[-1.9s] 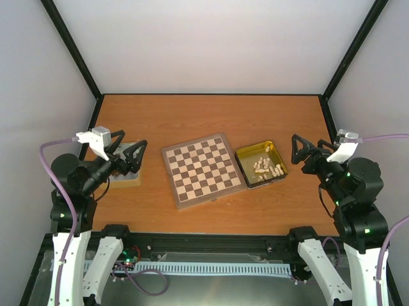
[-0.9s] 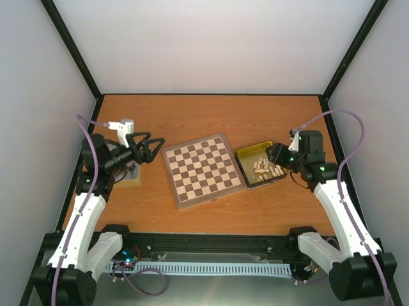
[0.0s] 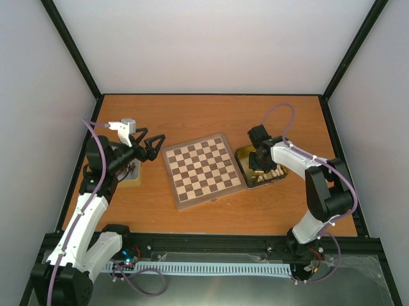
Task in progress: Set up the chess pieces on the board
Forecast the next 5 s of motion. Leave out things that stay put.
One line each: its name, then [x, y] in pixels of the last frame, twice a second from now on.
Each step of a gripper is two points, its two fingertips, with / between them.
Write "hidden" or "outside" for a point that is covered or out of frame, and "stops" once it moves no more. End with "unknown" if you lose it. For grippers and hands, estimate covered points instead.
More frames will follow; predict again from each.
robot's left gripper: [147, 129]/[165, 137] [146, 129]/[164, 136] [142, 129]/[161, 134] [130, 130]/[152, 131] stops
robot's right gripper: [257, 166]/[262, 167] [259, 163]/[260, 164] [233, 156]/[234, 156] [189, 187]/[190, 187] [190, 194]/[191, 194] [188, 194]/[194, 190] [220, 161]/[228, 160] [254, 162]/[259, 163] [254, 160]/[257, 161] [256, 154]/[258, 154] [217, 153]/[219, 153]

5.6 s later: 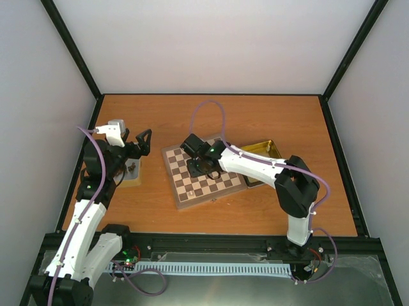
robot's left gripper: [129, 130]/[151, 131] [129, 130]/[151, 131] [130, 130]/[152, 131] [130, 130]/[152, 131] [125, 130]/[148, 130] [120, 132]/[144, 130] stops
robot's right gripper: [196, 170]/[198, 169] [197, 177]/[199, 177] [198, 180]/[201, 179] [197, 182]/[199, 181] [181, 185]/[183, 184] [177, 189]/[182, 186] [187, 170]/[194, 168] [253, 156]/[258, 156] [259, 157]/[264, 157] stops

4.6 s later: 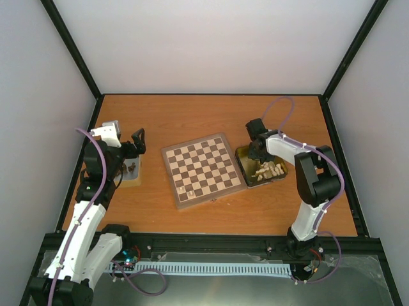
white chess pawn: [259, 164] [259, 163] hidden hidden hidden hidden hidden [189, 187] stops
robot's right gripper: [259, 156]/[264, 156] [261, 156]/[262, 156] [252, 144]/[254, 144] [202, 172]/[204, 171] [187, 181]/[190, 180] [185, 186]/[189, 184] [186, 179]/[192, 177] [244, 147]/[252, 149] [259, 158]/[267, 160] [255, 162]/[262, 163] [257, 156]/[259, 156]

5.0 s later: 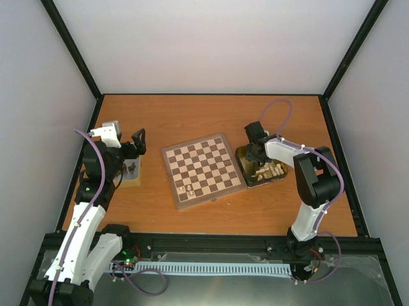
white chess pawn: [259, 163] hidden hidden hidden hidden hidden [197, 184] stops
robot's right gripper: [256, 156]/[259, 156] [254, 149]/[256, 149] [206, 166]/[208, 166] [195, 181]/[196, 181] [194, 184]/[196, 183] [194, 183]/[199, 182] [220, 156]/[228, 156] [267, 158]/[273, 160] [265, 163]/[270, 164] [265, 163]/[266, 164] [251, 154]/[253, 154]

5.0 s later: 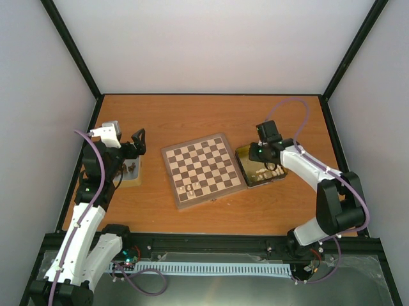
robot's right gripper: [254, 154]/[256, 155] [210, 172]/[212, 171] [202, 182]/[205, 181] [202, 181]/[204, 180] [201, 182]/[208, 180] [199, 176]/[207, 174] [199, 181]/[206, 179] [199, 181]/[204, 180] [199, 169]/[206, 167] [257, 149]/[265, 151] [268, 156]/[275, 158]

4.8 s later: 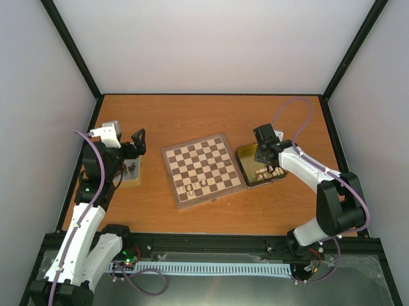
white chess rook: hidden [265, 164] [265, 163] hidden hidden hidden hidden [236, 180] stops
robot's right gripper: [265, 155]/[272, 157] [266, 158]/[272, 159] [268, 157]/[271, 157] [263, 151]/[265, 151] [238, 163]/[240, 163] [236, 176]/[238, 176] [235, 178]/[238, 177] [244, 164]/[251, 164] [260, 160]/[270, 163] [258, 160]/[267, 163] [260, 158]/[265, 160]

